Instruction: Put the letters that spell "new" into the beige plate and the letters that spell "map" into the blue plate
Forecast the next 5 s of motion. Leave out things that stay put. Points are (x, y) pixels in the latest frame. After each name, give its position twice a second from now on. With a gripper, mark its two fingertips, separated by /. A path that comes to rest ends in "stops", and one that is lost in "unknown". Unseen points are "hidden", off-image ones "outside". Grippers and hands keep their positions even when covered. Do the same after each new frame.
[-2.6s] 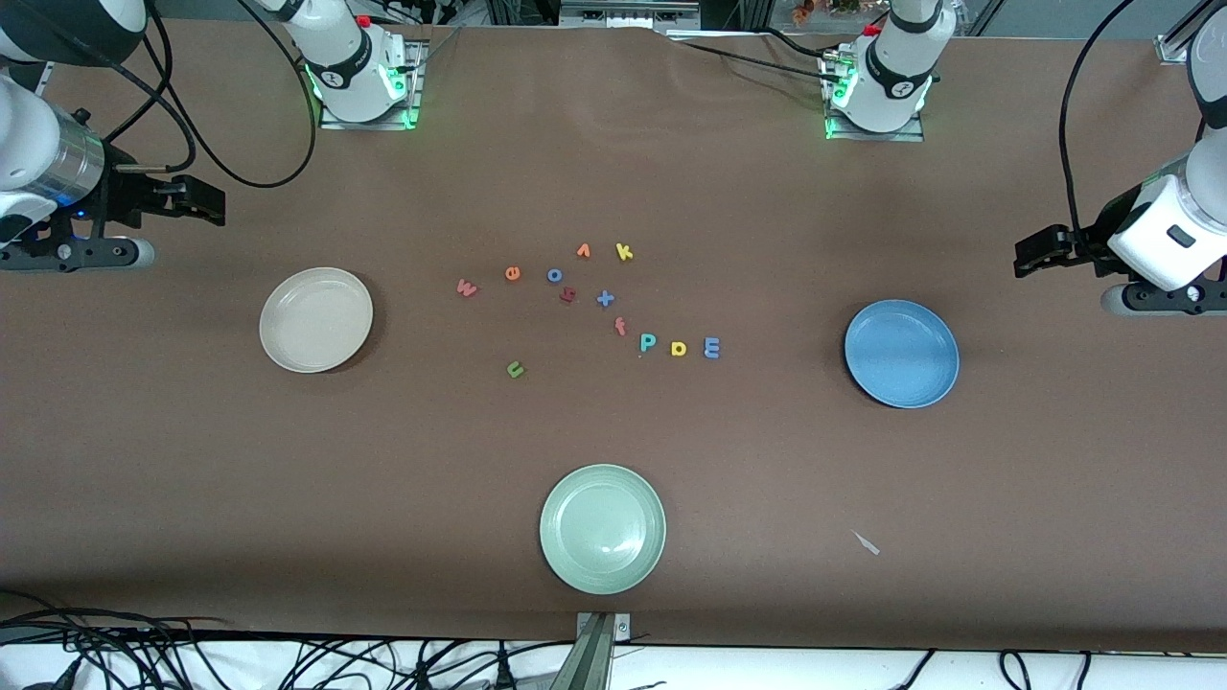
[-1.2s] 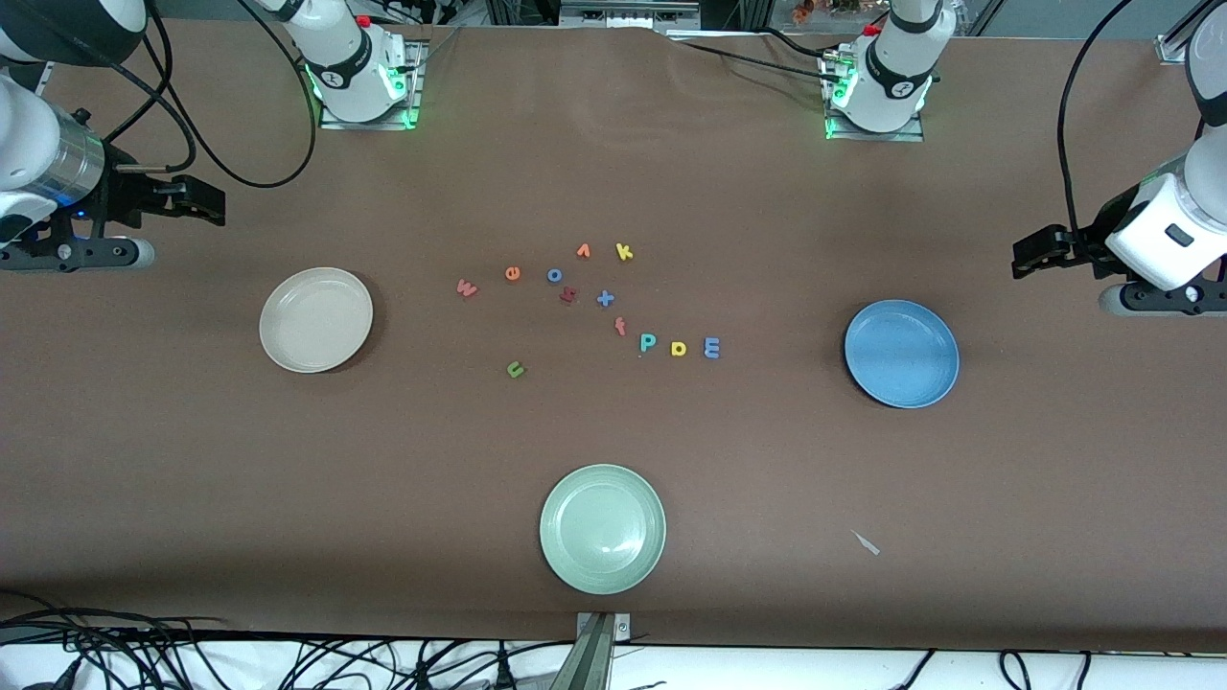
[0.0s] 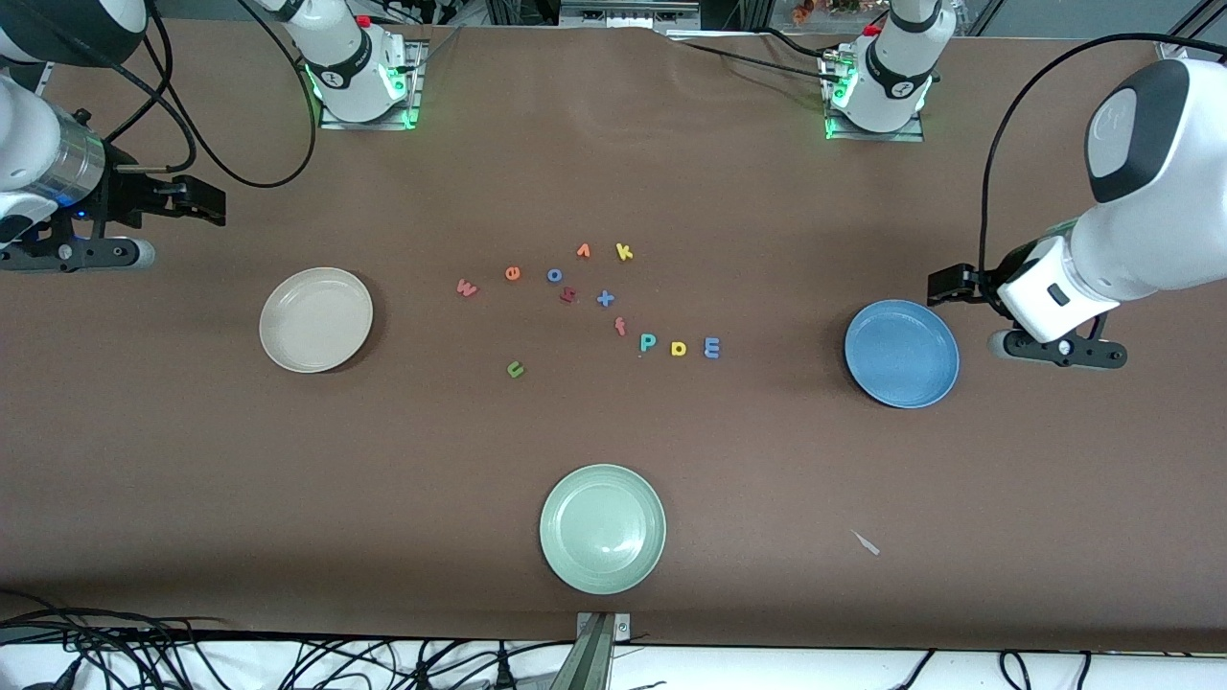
robot's left gripper: (933, 297)/(1001, 305) (947, 258)/(1019, 271) (1014, 290)/(1084, 301) (1008, 298)/(1078, 307) (1019, 303)/(1091, 311) (1007, 299)/(1078, 308) (883, 294)/(947, 316) (767, 328)/(823, 351) (709, 352)/(761, 361) (687, 346)/(736, 350) (689, 350)/(734, 352)
robot's right gripper: (145, 221)/(220, 219) (145, 221)/(220, 219) (148, 222)/(223, 220) (150, 223)/(225, 220) (164, 228)/(238, 224) (183, 234)/(256, 228) (252, 263)/(319, 251) (351, 291)/(408, 271) (395, 298)/(443, 273) (416, 295)/(456, 265) (437, 299)/(473, 267)

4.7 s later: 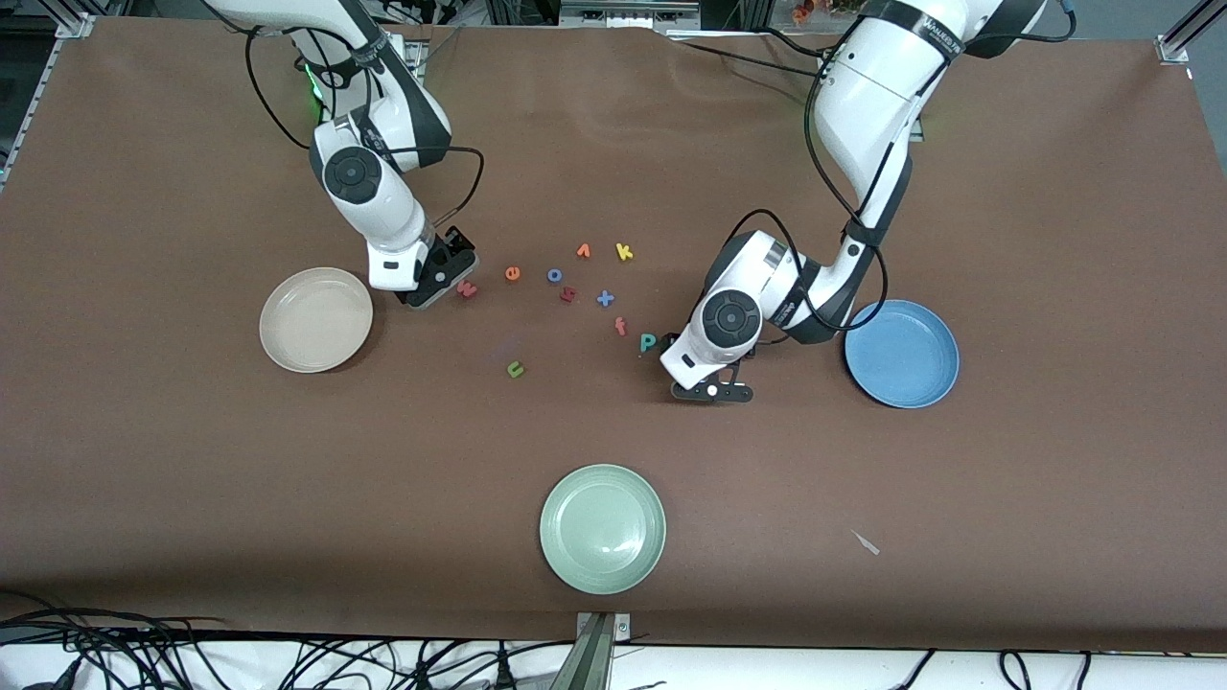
pink-red letter w: (466, 288) (466, 288) hidden hidden hidden hidden hidden hidden hidden (349, 320) (349, 320)
robot's left gripper: (684, 347)/(732, 350) (691, 351)/(737, 353) (699, 346)/(732, 348) (708, 347)/(721, 348) (728, 350)/(743, 350) (791, 361)/(807, 363) (859, 359)/(875, 363) (899, 356)/(914, 362) (875, 349)/(909, 365) (787, 338)/(840, 354) (704, 343)/(755, 345)
robot's right gripper: (424, 297)/(463, 267) (441, 300)/(474, 268) (448, 300)/(473, 275) (456, 295)/(468, 282) (458, 295)/(468, 285) (429, 308)/(440, 298) (355, 315)/(368, 306) (324, 319)/(348, 305) (363, 312)/(412, 297) (435, 285)/(485, 281) (479, 268)/(527, 266)

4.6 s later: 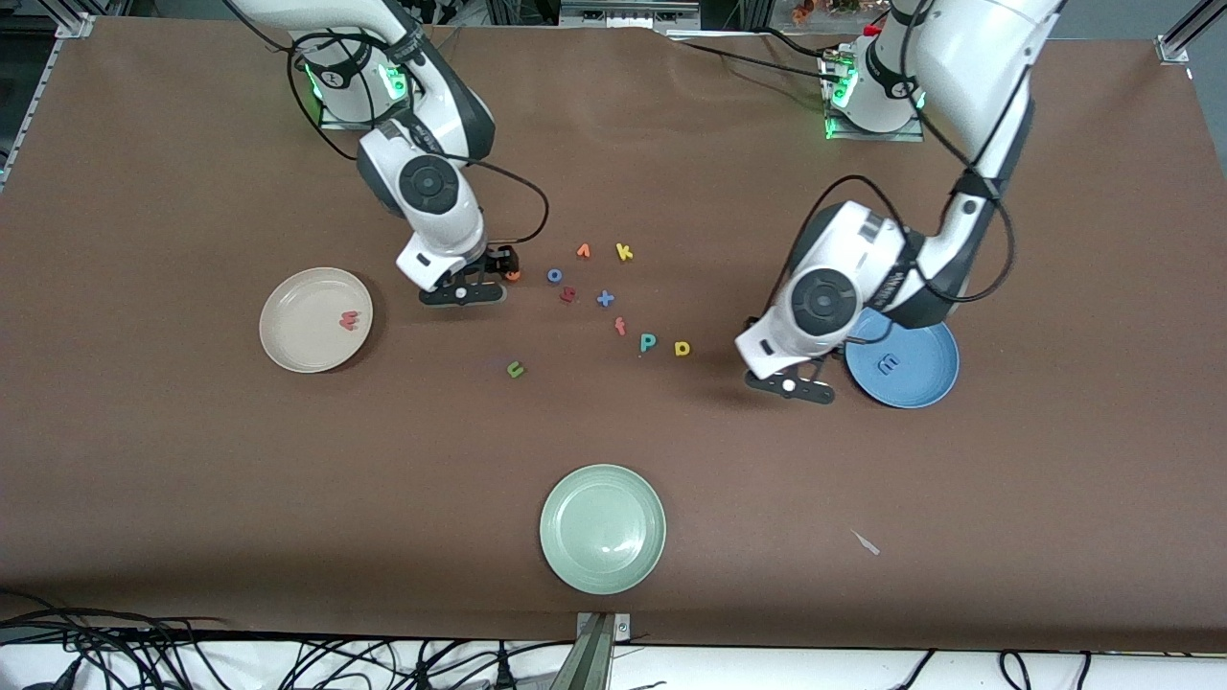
orange letter e: (512, 274) (512, 274) (512, 274) hidden hidden hidden hidden hidden hidden (343, 322) (343, 322)
robot's left gripper: (763, 337)/(817, 348) (703, 349)/(755, 351) (711, 357)/(763, 358) (710, 358)/(762, 359) (691, 350)/(742, 350) (688, 361)/(740, 355) (690, 361)/(742, 355) (683, 352)/(734, 347) (693, 369)/(744, 362) stops
robot's right gripper: (451, 278)/(501, 275) (482, 268)/(529, 266) (487, 269)/(528, 267) (497, 271)/(526, 270) (503, 272)/(523, 271) (506, 273)/(520, 272) (481, 279)/(495, 277) (396, 302)/(411, 298) (339, 312)/(355, 308) (315, 318)/(357, 308) (354, 319)/(406, 310)

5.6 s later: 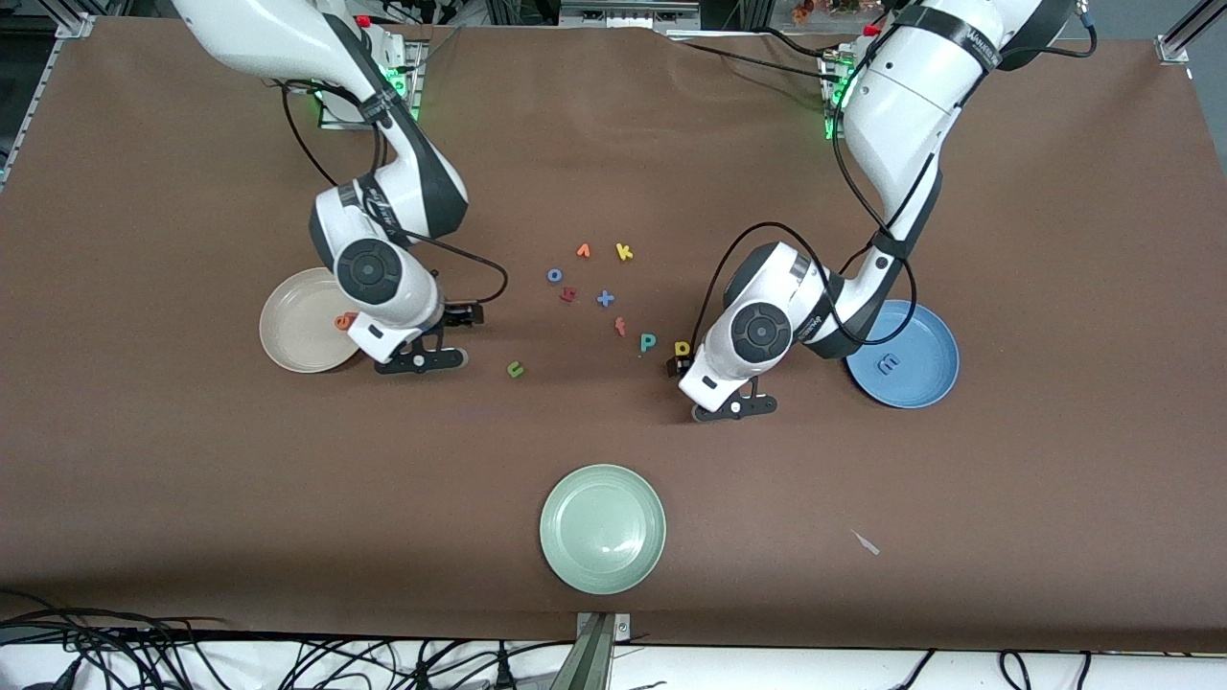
robot's left gripper: (685, 367)/(734, 361) (671, 353)/(715, 350) (668, 342)/(705, 340) (680, 345)/(700, 344) (686, 347)/(701, 347) (759, 351)/(775, 351) (851, 354)/(866, 359) (889, 334)/(910, 343) (859, 341)/(911, 364) (789, 336)/(841, 360) (762, 334)/(813, 351)
robot's right gripper: (416, 327)/(468, 322) (457, 339)/(508, 338) (474, 354)/(524, 352) (482, 361)/(531, 355) (484, 368)/(532, 353) (498, 368)/(541, 345) (498, 377)/(537, 350) (500, 377)/(529, 357) (501, 377)/(524, 361) stops

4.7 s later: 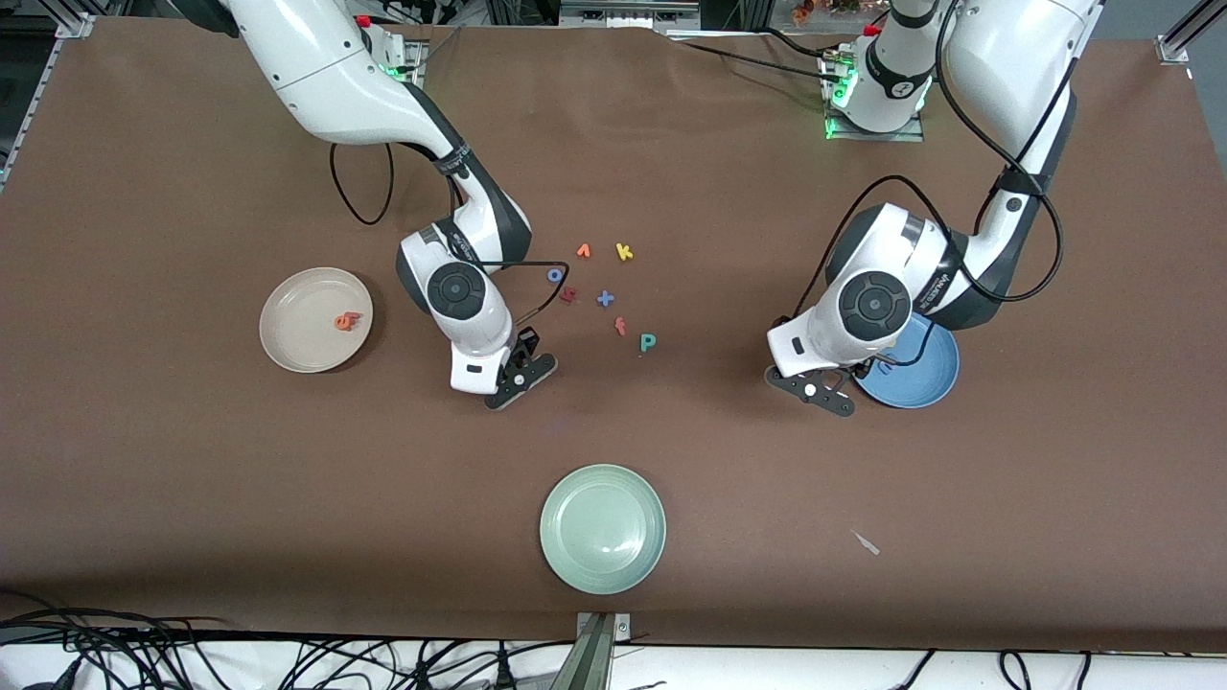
robot's left gripper: (788, 341)/(839, 363) (719, 326)/(770, 338) (660, 339)/(710, 345) (637, 329)/(686, 331) (635, 340)/(671, 342) (649, 343)/(657, 344) (661, 342)/(664, 342) (652, 340)/(676, 339) (626, 313)/(672, 314) (641, 315)/(670, 317) (638, 323)/(662, 325)
robot's right gripper: (505, 375)/(517, 367) (501, 376)/(513, 367) (431, 374)/(444, 365) (351, 340)/(364, 331) (307, 326)/(331, 312) (277, 326)/(329, 303) (251, 296)/(311, 277) (245, 277)/(309, 257) (183, 255)/(254, 239) (180, 236)/(253, 224) (156, 231)/(231, 221)

